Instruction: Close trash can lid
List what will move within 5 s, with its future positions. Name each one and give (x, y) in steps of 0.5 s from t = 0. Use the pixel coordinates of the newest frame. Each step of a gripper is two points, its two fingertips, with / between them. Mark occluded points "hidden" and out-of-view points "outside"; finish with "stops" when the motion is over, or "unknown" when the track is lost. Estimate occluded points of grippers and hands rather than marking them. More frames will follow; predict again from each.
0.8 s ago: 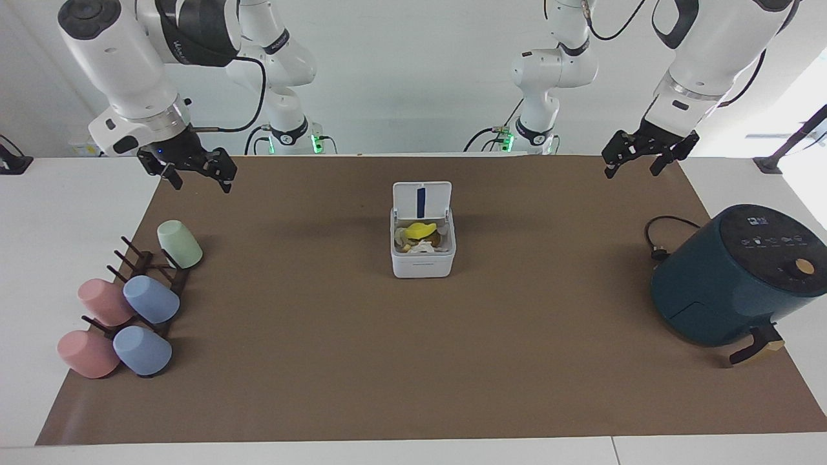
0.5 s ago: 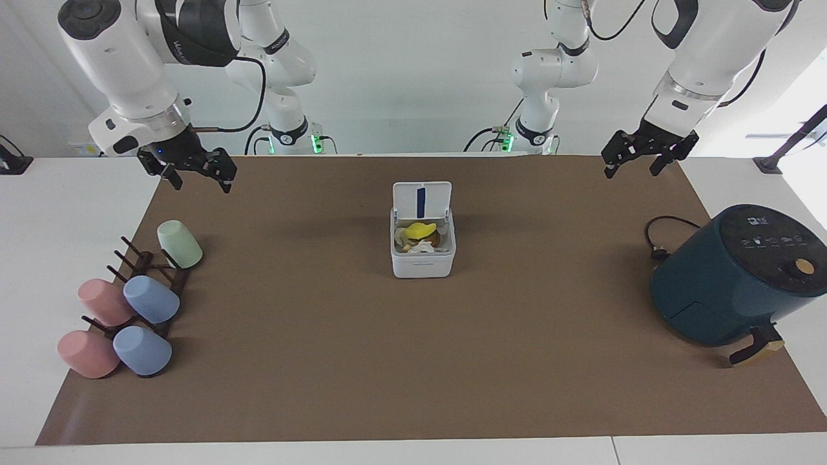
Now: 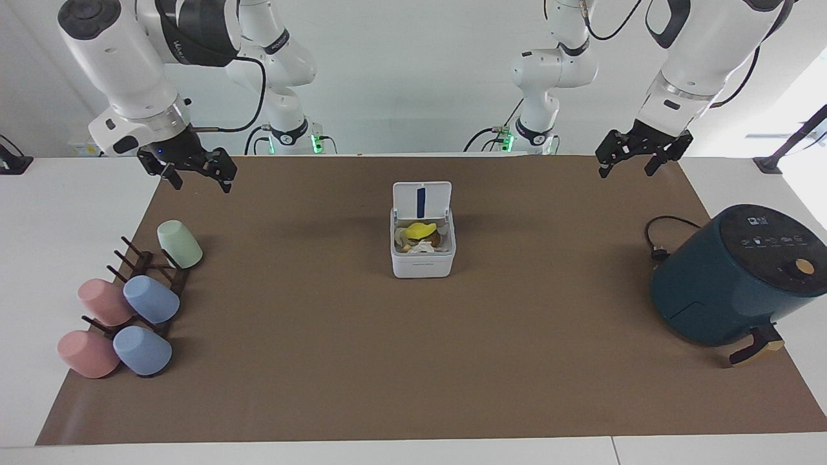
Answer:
white trash can lid: (421, 200) (421, 200) (421, 200) (422, 203) (423, 212) (423, 223) stops
robot's left gripper: (606, 175)/(649, 173) (549, 173)/(578, 172) (444, 155)/(444, 155) (420, 184)/(420, 184) (429, 214)/(430, 214) (431, 249)/(432, 249) (431, 251)/(431, 251) (430, 251)/(430, 251) (440, 249)/(440, 249) (553, 226)/(576, 225) (615, 188)/(657, 188)

